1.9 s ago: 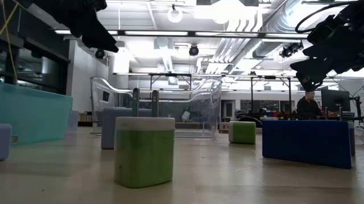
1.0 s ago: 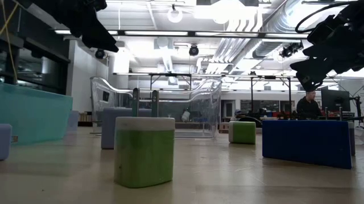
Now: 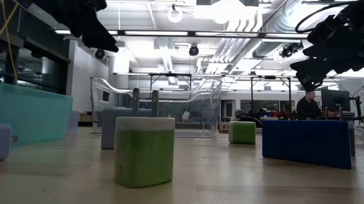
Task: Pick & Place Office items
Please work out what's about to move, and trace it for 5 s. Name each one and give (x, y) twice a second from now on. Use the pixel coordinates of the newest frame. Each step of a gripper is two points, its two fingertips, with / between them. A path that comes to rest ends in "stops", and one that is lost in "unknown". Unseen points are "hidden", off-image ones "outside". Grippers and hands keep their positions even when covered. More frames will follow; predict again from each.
robot's right gripper: (303, 55)/(292, 67) (300, 38)/(288, 51) (294, 11)/(283, 25) (274, 36)/(267, 45) (267, 64)/(261, 69) (286, 95)/(278, 94) (265, 82)/(264, 84) (284, 95)/(290, 96) (298, 96)/(311, 97) (306, 103)/(323, 102) (306, 112)/(324, 110)

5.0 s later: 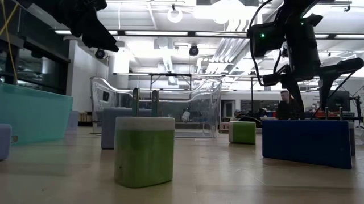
teal power bank: hidden hidden hidden hidden hidden hidden hidden (279, 111) (239, 92) (209, 57) (198, 40)
robot's right gripper: (306, 112)/(324, 110) (313, 116)/(332, 114) (306, 118)/(325, 117) (302, 127)/(319, 126) (306, 127)/(318, 126) (311, 126)/(316, 126) (308, 125)/(313, 125) (281, 111)/(284, 111) (240, 92)/(242, 93) (209, 59)/(210, 60) (201, 41)/(201, 43)

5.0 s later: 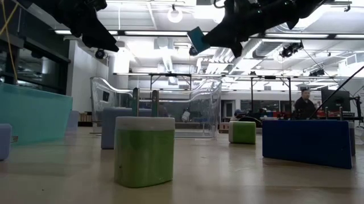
teal power bank: (198, 40) (185, 31) (181, 28) (181, 26) (181, 19) (180, 15) (180, 15) (180, 15) (181, 17) (180, 19) (152, 19)
robot's left gripper: (118, 50)/(115, 43) (126, 42)/(125, 31) (149, 41)/(143, 33) (161, 37)/(163, 29) (165, 25)/(166, 13) (172, 20)/(172, 7) (176, 17)/(176, 4) (176, 15)/(176, 7) (176, 12)/(176, 9) (176, 13)/(176, 10) (155, 14)/(155, 11)
robot's right gripper: (201, 41)/(201, 43) (187, 34)/(187, 36) (184, 30)/(184, 33) (184, 29)/(184, 31) (183, 22)/(183, 25) (183, 18)/(182, 20) (183, 18)/(182, 20) (183, 18)/(182, 20) (183, 21)/(183, 23) (183, 19)/(182, 25) (185, 34)/(186, 45)

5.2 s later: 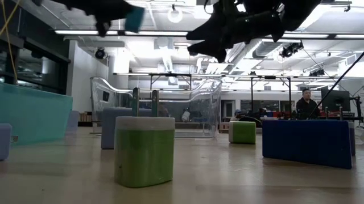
teal power bank: (134, 19) (53, 32) hidden hidden hidden hidden hidden hidden hidden hidden hidden
robot's left gripper: (131, 14)/(130, 11) (61, 29)/(60, 24) outside outside outside outside (79, 52)/(76, 45) (120, 44)/(121, 41) (125, 43)/(127, 40) stops
robot's right gripper: (186, 39)/(187, 49) (187, 43)/(188, 54) (187, 43)/(189, 54) (187, 45)/(189, 56) (187, 45)/(189, 56) (187, 45)/(189, 56) (196, 70)/(202, 76) (218, 94)/(224, 96) (251, 113)/(257, 112) (257, 115)/(263, 113) (259, 123)/(265, 122)

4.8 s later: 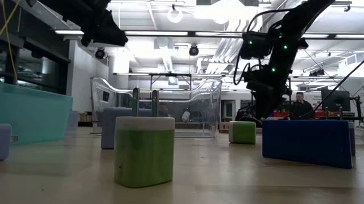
white power bank: (265, 130) (265, 130) (265, 130) (265, 130) (257, 121) (236, 89) (212, 45) (201, 36) (195, 34) (187, 31) (183, 27)
robot's left gripper: (125, 43)/(127, 40) (125, 43)/(127, 40) (125, 43)/(127, 40) (125, 43)/(127, 40) (125, 43)/(127, 40) (130, 33)/(132, 29) (133, 31)/(134, 27) (156, 32)/(154, 29) (161, 31)/(160, 29) (159, 27)/(157, 22) (155, 25)/(151, 19)
robot's right gripper: (258, 119)/(264, 118) (259, 126)/(266, 125) (262, 132)/(269, 131) (263, 132)/(268, 131) (258, 129)/(262, 129) (230, 75)/(232, 80) (214, 39)/(214, 49) (205, 31)/(201, 44) (202, 34)/(199, 47) (192, 41)/(190, 54) (192, 24)/(189, 38)

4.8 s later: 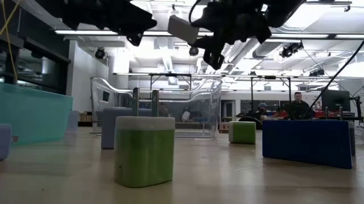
white power bank: (183, 29) (182, 24) (180, 18) (178, 14) (174, 17) (173, 15) (174, 11) (174, 11) (173, 12) (152, 13) (116, 12)
robot's left gripper: (155, 24)/(150, 18) (158, 20)/(153, 13) (158, 10)/(151, 2) (169, 18)/(162, 10) (168, 11)/(161, 5) (168, 11)/(161, 6) (167, 10)/(162, 7) (167, 10)/(163, 7) (166, 9)/(163, 7) (157, 4)/(153, 1) (110, 7)/(105, 1)
robot's right gripper: (192, 27)/(189, 41) (191, 21)/(188, 36) (189, 14)/(185, 29) (189, 11)/(185, 26) (186, 13)/(182, 28) (183, 9)/(178, 24) (183, 8)/(179, 24) (182, 6)/(176, 27) (185, 9)/(178, 34) (195, 21)/(189, 46) (201, 15)/(193, 43)

